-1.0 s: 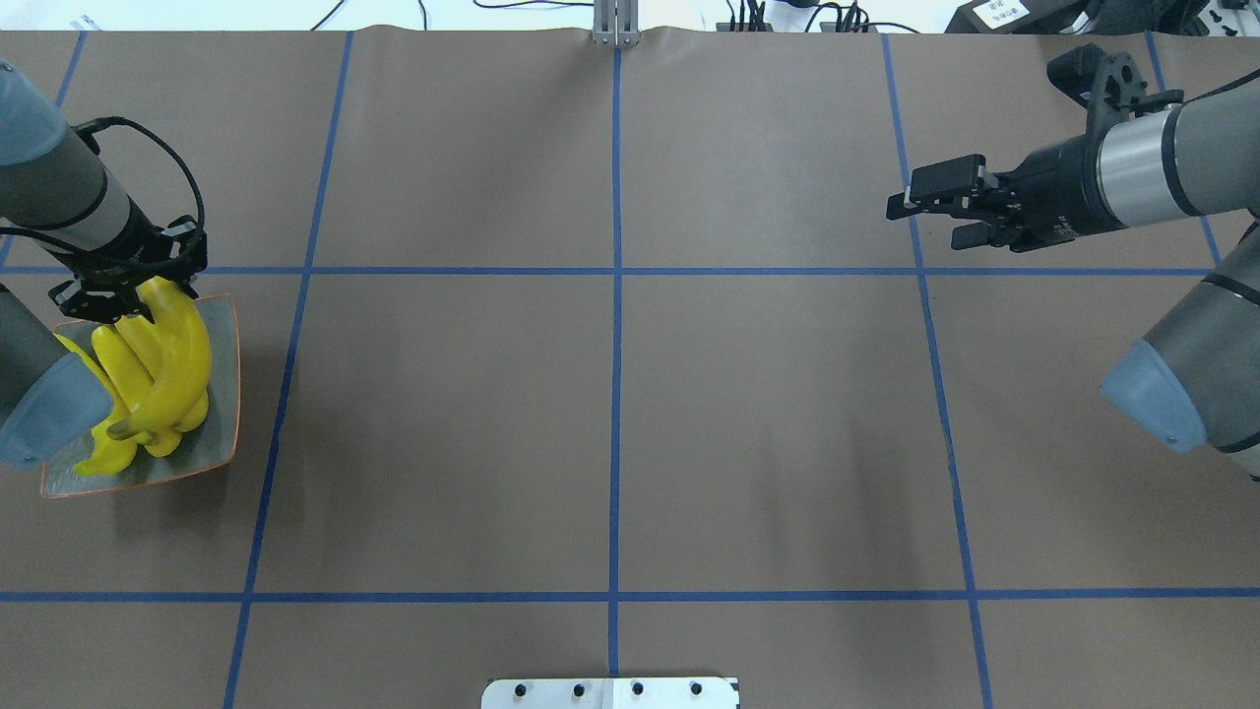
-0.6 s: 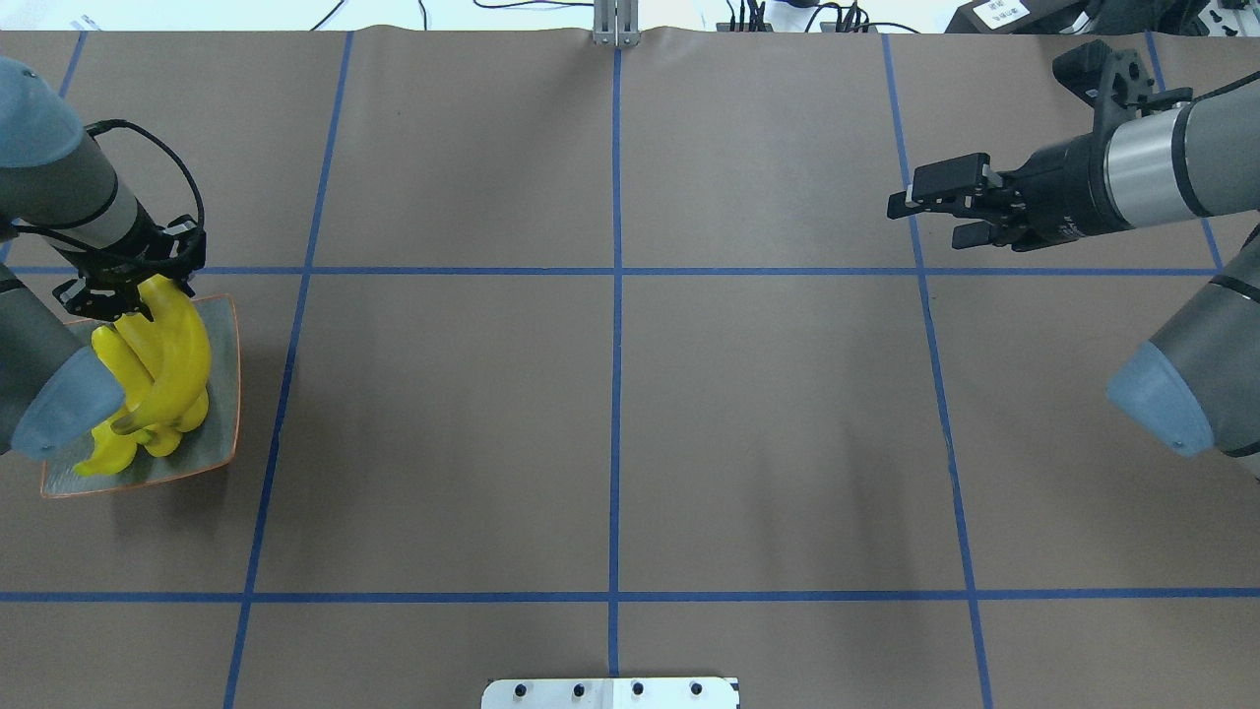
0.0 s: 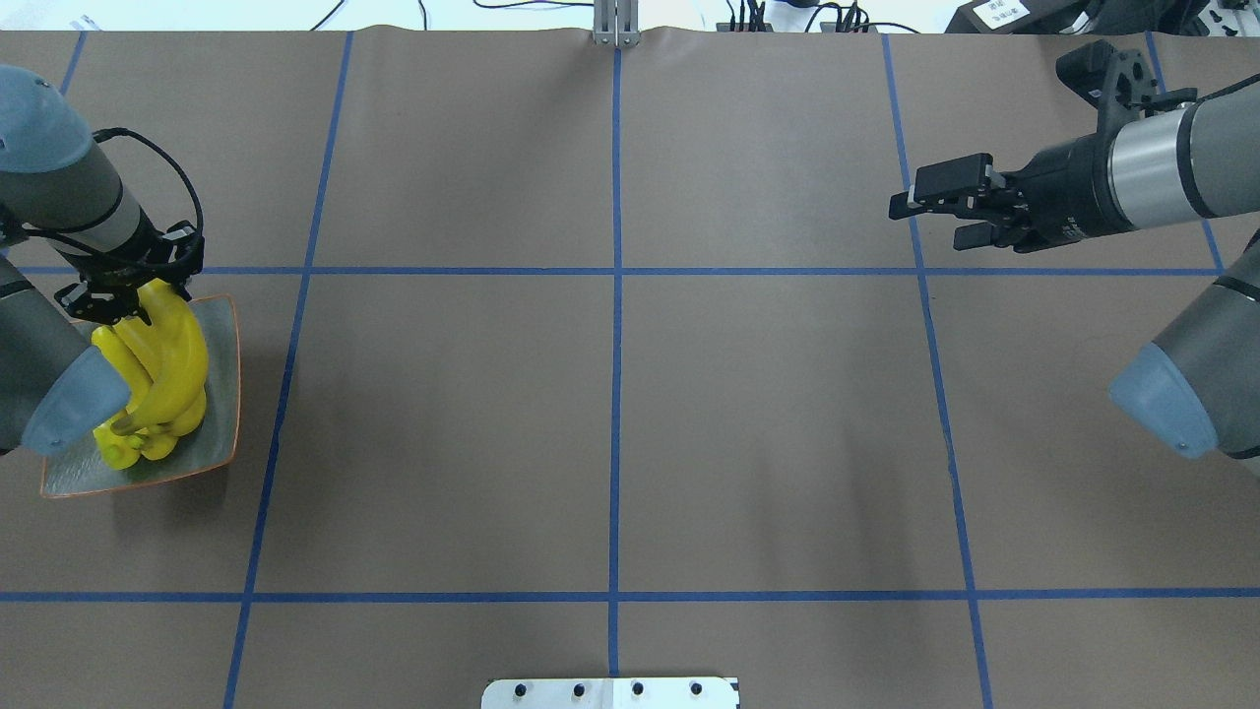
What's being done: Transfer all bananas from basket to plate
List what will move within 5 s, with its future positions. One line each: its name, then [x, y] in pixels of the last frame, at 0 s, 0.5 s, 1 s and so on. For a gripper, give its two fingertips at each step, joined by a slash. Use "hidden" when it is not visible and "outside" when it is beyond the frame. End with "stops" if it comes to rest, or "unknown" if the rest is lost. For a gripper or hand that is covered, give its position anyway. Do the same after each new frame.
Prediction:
robot's left gripper: [150, 316]/[183, 296] [138, 322]/[188, 293] [123, 324]/[197, 282] [100, 285]/[181, 247] outside/[87, 231] outside outside outside outside outside outside
robot's right gripper: [893, 210]/[952, 239] [892, 212]/[952, 240] [892, 212]/[951, 240] [947, 192]/[1006, 224] [1094, 192]/[1156, 217] [1238, 246]/outside outside outside outside outside outside

